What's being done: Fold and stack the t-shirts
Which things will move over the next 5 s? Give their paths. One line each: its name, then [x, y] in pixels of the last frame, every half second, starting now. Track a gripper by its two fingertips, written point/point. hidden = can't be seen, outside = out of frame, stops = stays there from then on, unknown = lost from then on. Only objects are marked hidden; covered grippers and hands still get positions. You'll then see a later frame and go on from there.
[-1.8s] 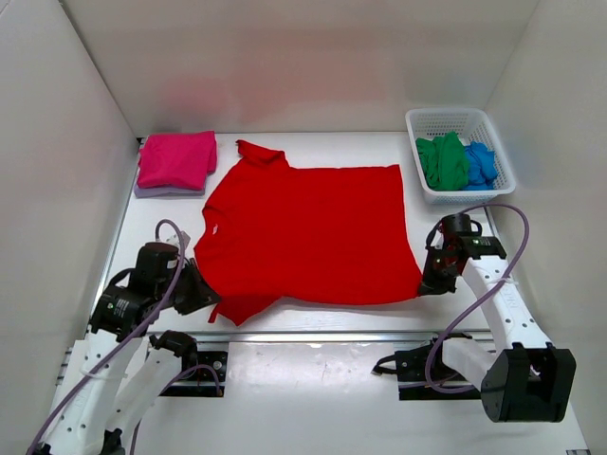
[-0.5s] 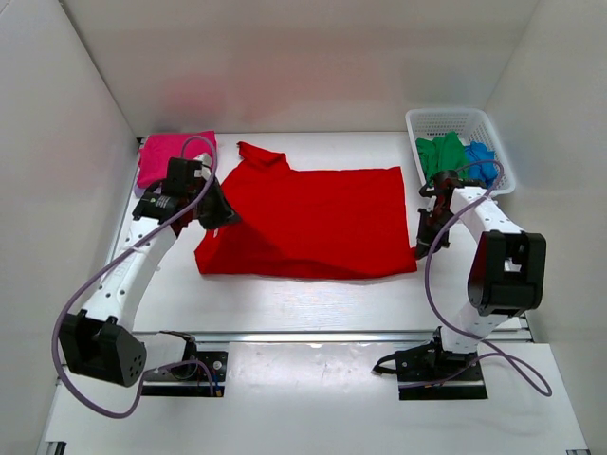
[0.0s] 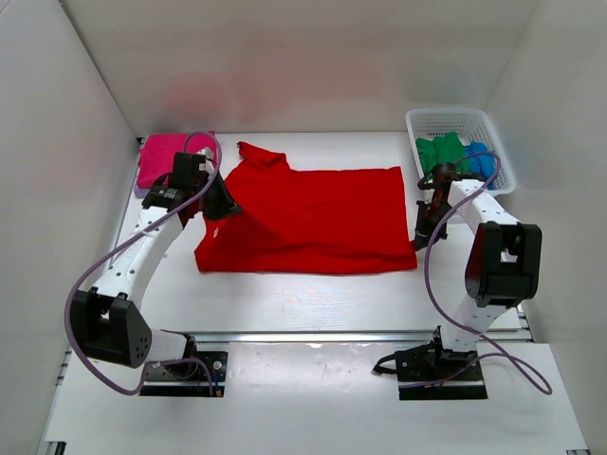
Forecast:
robot's left gripper: [241, 209]/[241, 209] [236, 206]/[236, 206] [232, 201]/[232, 201] [239, 204]/[239, 204] [239, 199]/[239, 199] [224, 188]/[245, 176] [241, 132]/[251, 126] [240, 154]/[251, 146] [235, 141]/[244, 133] [234, 147]/[242, 139] [237, 141]/[241, 137]
robot's right gripper: [414, 248]/[414, 248] [412, 243]/[412, 243] [406, 240]/[413, 242] [405, 236]/[416, 240] [404, 234]/[420, 239] [405, 217]/[422, 221] [392, 180]/[408, 183] [386, 182]/[401, 185] [383, 178]/[397, 181] stops

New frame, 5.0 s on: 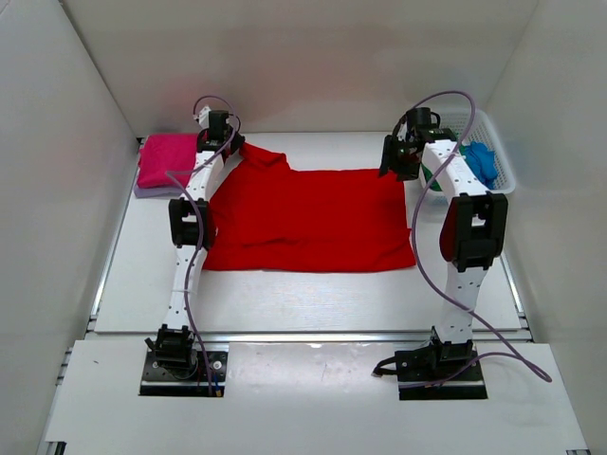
robot's left gripper: [237, 142]/[241, 137] [240, 143]/[240, 143] [241, 143]/[241, 143] [241, 144]/[241, 144] [240, 145]/[240, 145] [237, 146]/[237, 146] [236, 138]/[236, 138] [233, 122]/[233, 122] [231, 138]/[239, 131] [233, 152]/[242, 144] [231, 147]/[238, 140]
robot's right gripper: [381, 175]/[395, 178] [382, 161]/[397, 167] [375, 160]/[388, 166] [386, 167]/[398, 172] [385, 170]/[396, 175] [385, 169]/[394, 173] [391, 173]/[391, 173] [389, 173]/[389, 173] stops

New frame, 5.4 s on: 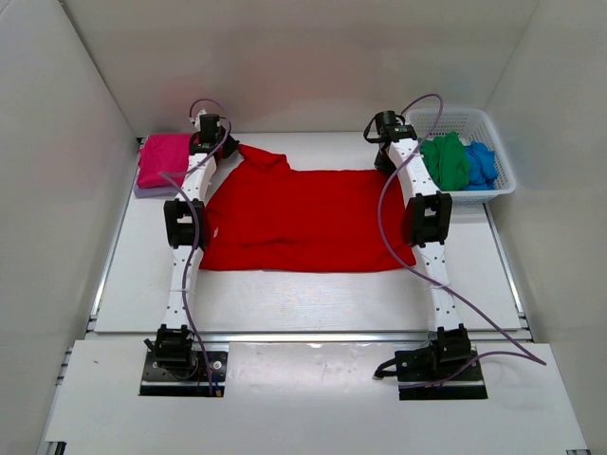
red t-shirt: [305, 217] [304, 216] [299, 210] [297, 209] [297, 208] [298, 207] [298, 207] [293, 217] [301, 223] stops
robot's left gripper: [237, 143]/[237, 143] [231, 137]/[231, 137] [217, 102]/[217, 102] [216, 116]/[216, 116] [207, 125]/[207, 125] [205, 126]/[205, 126] [195, 114]/[195, 114] [213, 125]/[213, 125] [209, 154]/[209, 154] [213, 183]/[213, 183] [213, 156]/[213, 156]
robot's right gripper: [386, 173]/[386, 173] [386, 172]/[386, 172] [379, 171]/[379, 171] [378, 159]/[378, 159] [380, 156]/[380, 156] [384, 151]/[384, 151] [391, 153]/[391, 153] [395, 197]/[395, 197] [390, 172]/[390, 172] [387, 183]/[387, 183] [388, 171]/[388, 171]

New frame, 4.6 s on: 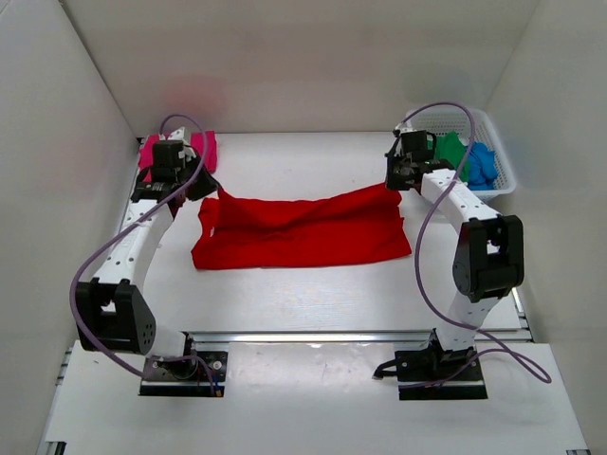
robot's left gripper: [217, 183]/[217, 183] [210, 154]/[210, 154] [207, 185]/[207, 185] [209, 198]/[209, 198] [211, 204]/[211, 204] [213, 205]/[213, 205] [214, 223]/[214, 223] [206, 245]/[223, 235] [225, 232]/[239, 225] [230, 251]/[244, 244] [234, 234]/[247, 226]
robot's right gripper: [387, 184]/[387, 184] [388, 170]/[388, 170] [388, 197]/[388, 197] [388, 209]/[388, 209] [388, 220]/[389, 220] [387, 214]/[400, 215] [395, 211]/[405, 212] [392, 212]/[403, 213] [385, 194]/[397, 193] [374, 210]/[385, 209] [378, 234]/[390, 235]

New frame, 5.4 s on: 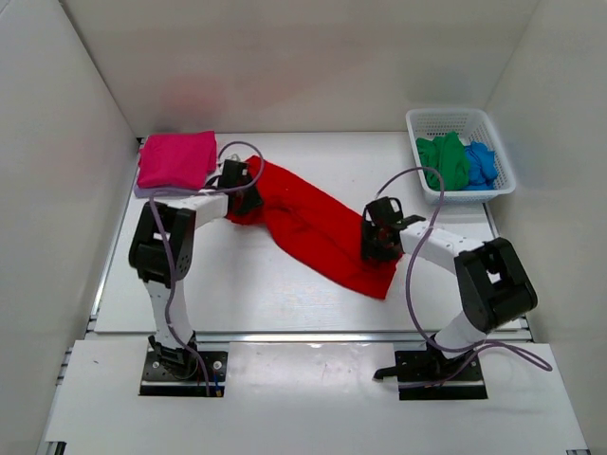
red t-shirt: [317, 227] [315, 224] [308, 224] [309, 224] [309, 224] [309, 224] [309, 224] [305, 227] [306, 232] [306, 237] [306, 226]
robot's left gripper: [248, 208]/[262, 202] [274, 161]/[287, 158] [263, 155]/[279, 152] [217, 157]/[235, 153] [269, 281]/[284, 281] [286, 302]/[301, 301] [304, 305]/[304, 305] [287, 311]/[287, 311] [278, 314]/[278, 314] [275, 320]/[275, 320] [273, 292]/[273, 292]
robot's right gripper: [364, 259]/[377, 259] [333, 283]/[346, 281] [322, 286]/[337, 283] [356, 263]/[375, 263] [362, 280]/[379, 280] [360, 282]/[376, 282] [356, 281]/[372, 280] [346, 295]/[355, 294] [349, 307]/[349, 307] [349, 316]/[349, 316] [351, 297]/[351, 297]

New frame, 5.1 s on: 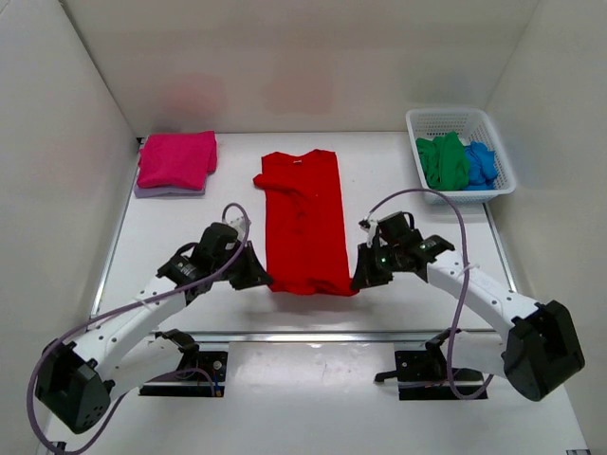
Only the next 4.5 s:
red t-shirt: [305, 223] [304, 214] [303, 211] stops
robot's left gripper: [272, 280]/[272, 280] [269, 251]/[269, 251] [270, 235]/[270, 235] [271, 227]/[271, 227] [266, 217]/[272, 214] [262, 202]/[271, 196] [271, 218]/[271, 218] [273, 227]/[273, 227] [275, 233]/[275, 233] [274, 219]/[274, 219]
robot's right gripper: [352, 287]/[352, 287] [347, 246]/[347, 246] [341, 227]/[341, 227] [341, 219]/[341, 219] [337, 214]/[339, 214] [336, 199]/[344, 198] [343, 221]/[343, 221] [334, 216]/[334, 216] [329, 222]/[329, 222] [329, 222]/[330, 222]

